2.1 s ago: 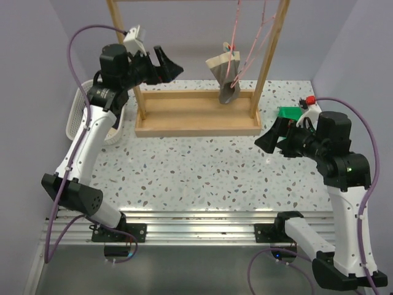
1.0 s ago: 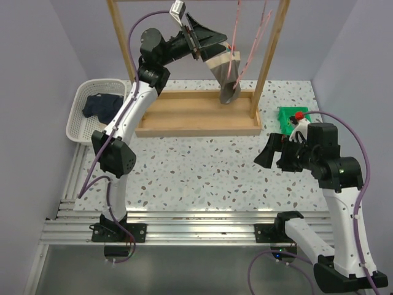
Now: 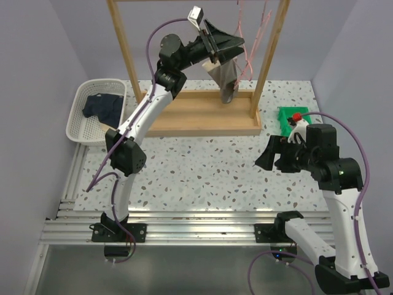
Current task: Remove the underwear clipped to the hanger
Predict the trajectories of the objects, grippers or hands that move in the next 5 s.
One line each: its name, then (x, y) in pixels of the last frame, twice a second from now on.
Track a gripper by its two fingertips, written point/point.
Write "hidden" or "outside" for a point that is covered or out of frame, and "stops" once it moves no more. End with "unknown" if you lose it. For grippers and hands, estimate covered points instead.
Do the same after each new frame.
grey underwear with beige waistband: (223, 73) (221, 73) (226, 72) (208, 54) (194, 46) (191, 88) (177, 163) (182, 193) (197, 195) (201, 191) (201, 192)
pink wire hanger: (244, 44) (245, 45) (245, 47) (237, 43) (214, 49) (195, 92) (187, 149) (217, 174) (224, 165) (223, 159) (227, 162)
red clothespin: hidden hidden hidden (212, 22) (192, 15) (182, 59) (175, 151) (200, 199) (215, 193) (218, 186) (221, 187)
teal clothespin: hidden hidden hidden (208, 27) (191, 22) (182, 68) (175, 161) (194, 207) (212, 201) (216, 193) (217, 194)
robot's left gripper: (243, 49)/(243, 40) (245, 45)/(245, 33) (256, 46)/(255, 42) (248, 39)/(248, 39) (230, 47)/(230, 46) (199, 116)/(199, 116) (184, 174)/(184, 174) (214, 191)/(214, 191) (230, 175)/(230, 175) (226, 177)/(226, 177) (231, 177)/(231, 177)
robot's right gripper: (257, 161)/(275, 163) (256, 160)/(273, 161) (257, 160)/(272, 161) (257, 160)/(271, 160) (256, 159)/(270, 160) (255, 158)/(271, 158) (252, 158)/(267, 159) (248, 166)/(263, 168) (249, 172)/(266, 179) (236, 173)/(249, 183) (224, 174)/(234, 183)

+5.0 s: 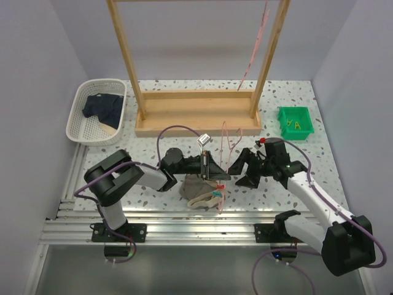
pink wire hanger: (227, 162) (232, 164) (231, 163) (230, 159) (231, 161) (233, 160) (232, 159) (231, 158) (224, 158) (215, 158) (213, 163)
red clothespin: (220, 187) (224, 189) (224, 188) (222, 189) (221, 191) (222, 192) (221, 189) (221, 185) (219, 173) (217, 163) (221, 164)
teal clothespin: (217, 194) (220, 195) (220, 194) (218, 196) (217, 197) (218, 197) (217, 196) (217, 195) (211, 193) (206, 193) (203, 197)
robot's left gripper: (231, 177)/(231, 177) (234, 180)/(234, 180) (233, 179)/(233, 179) (233, 176)/(233, 176) (233, 178)/(233, 178) (234, 178)/(234, 178) (235, 177)/(235, 177) (235, 176)/(235, 176) (225, 175)/(225, 175) (218, 173)/(218, 173) (207, 176)/(207, 176)
robot's right gripper: (225, 173)/(235, 183) (218, 179)/(225, 185) (221, 185)/(226, 189) (221, 184)/(227, 188) (221, 187)/(225, 189) (224, 195)/(227, 197) (224, 193)/(226, 194) (226, 189)/(227, 189) (221, 176)/(221, 176) (220, 161)/(220, 161) (226, 165)/(226, 165)

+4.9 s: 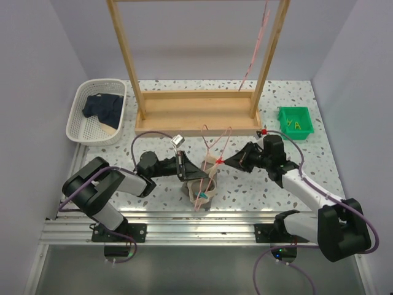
pink wire hanger: (212, 161) (215, 168) (215, 172) (216, 173) (216, 173) (216, 171) (216, 164) (217, 160) (217, 158) (217, 157) (225, 144)
red clothespin: (220, 161) (225, 171) (228, 176) (228, 176) (228, 176) (231, 170) hidden hidden hidden (299, 128) (299, 128)
teal clothespin: (203, 195) (204, 200) (206, 201) (206, 202) (206, 201) (206, 200) (204, 198) (202, 198) (202, 198) (202, 198) (208, 188)
robot's left gripper: (207, 175)/(207, 175) (207, 181)/(207, 181) (209, 183)/(209, 183) (209, 183)/(209, 183) (209, 183)/(209, 183) (208, 183)/(209, 183) (209, 176)/(209, 176) (210, 173)/(210, 173) (211, 171)/(211, 171) (212, 170)/(212, 170) (219, 158)/(219, 158)
robot's right gripper: (225, 162)/(225, 162) (229, 177)/(233, 180) (227, 173)/(240, 183) (226, 170)/(235, 179) (231, 176)/(232, 177) (235, 171)/(235, 171) (266, 140)/(266, 140) (294, 125)/(294, 125) (303, 119)/(304, 120) (294, 108)/(302, 122) (257, 150)/(269, 161)

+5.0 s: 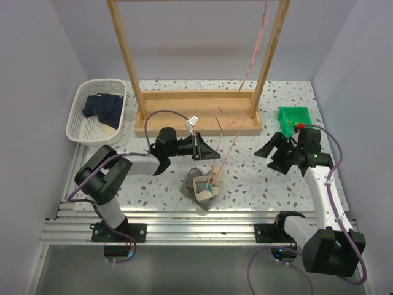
pink wire hanger: (225, 143) (233, 138) (225, 159) (224, 168) (226, 168) (226, 168) (225, 168) (220, 169) (216, 164) (214, 148) (211, 140)
teal clothespin: (208, 187) (215, 181) (220, 201) (225, 206) (228, 205) (229, 205) (230, 201) (237, 175) (260, 143) hidden (290, 130)
robot's left gripper: (220, 155)/(220, 155) (229, 154)/(229, 153) (221, 177)/(221, 177) (221, 183)/(221, 183) (224, 183)/(224, 183) (224, 182)/(224, 182) (224, 182)/(224, 182) (217, 182)/(217, 182) (211, 184)/(211, 184) (210, 166)/(210, 166) (209, 156)/(209, 156)
robot's right gripper: (255, 154)/(267, 165) (251, 166)/(264, 176) (241, 175)/(253, 183) (233, 195)/(245, 204) (224, 198)/(237, 206) (225, 201)/(233, 207) (229, 203)/(229, 204) (232, 188)/(232, 189) (267, 141)/(267, 141) (292, 119)/(292, 119) (297, 111)/(306, 122)

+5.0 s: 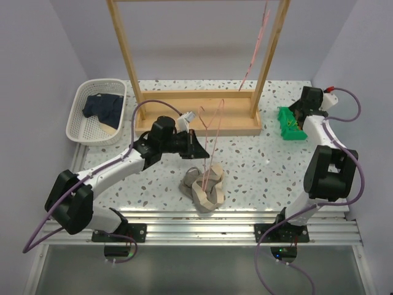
pink wire hanger: (211, 140) (208, 94) (200, 79) (185, 103) (179, 115) (177, 114) (179, 113) (184, 109) (199, 60) (204, 47) (208, 41)
robot's left gripper: (209, 155)/(209, 155) (209, 114)/(209, 114) (200, 82)/(201, 82) (188, 115)/(188, 115) (185, 123)/(185, 123) (185, 122)/(185, 122) (185, 123)/(186, 123) (174, 123)/(191, 114) (169, 122)/(184, 117) (169, 153)/(184, 151) (170, 156)/(184, 154)
robot's right gripper: (296, 110)/(306, 121) (288, 117)/(299, 129) (257, 148)/(271, 154) (210, 169)/(227, 163) (182, 159)/(203, 151) (184, 150)/(193, 147) (188, 149)/(188, 149) (195, 151)/(195, 151) (205, 111)/(206, 111) (210, 90)/(211, 90) (214, 90)/(215, 90)

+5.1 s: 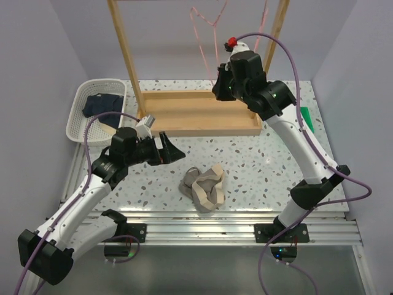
grey underwear with beige waistband: (203, 188) (203, 188) (203, 188) (203, 188) (203, 188) (204, 188) (205, 185) (207, 187) (207, 187) (205, 174) (172, 142)
pink wire hanger: (209, 41) (211, 27) (215, 37) (229, 39) (228, 40) (216, 39) (223, 40) stops
robot's left gripper: (170, 156)/(184, 154) (171, 156)/(185, 154) (171, 156)/(185, 154) (172, 160)/(188, 158) (168, 164)/(186, 162) (162, 163)/(180, 161) (175, 172)/(189, 172) (190, 178)/(204, 184) (197, 180)/(210, 193) (207, 178)/(207, 179) (160, 141)/(160, 141)
robot's right gripper: (215, 89)/(215, 89) (214, 76)/(214, 76) (209, 84)/(219, 85) (211, 148)/(232, 141) (204, 198)/(225, 189) (201, 192)/(206, 190) (208, 175)/(209, 175) (220, 177)/(243, 178) (235, 173)/(259, 177) (238, 175)/(262, 179) (236, 178)/(260, 180)

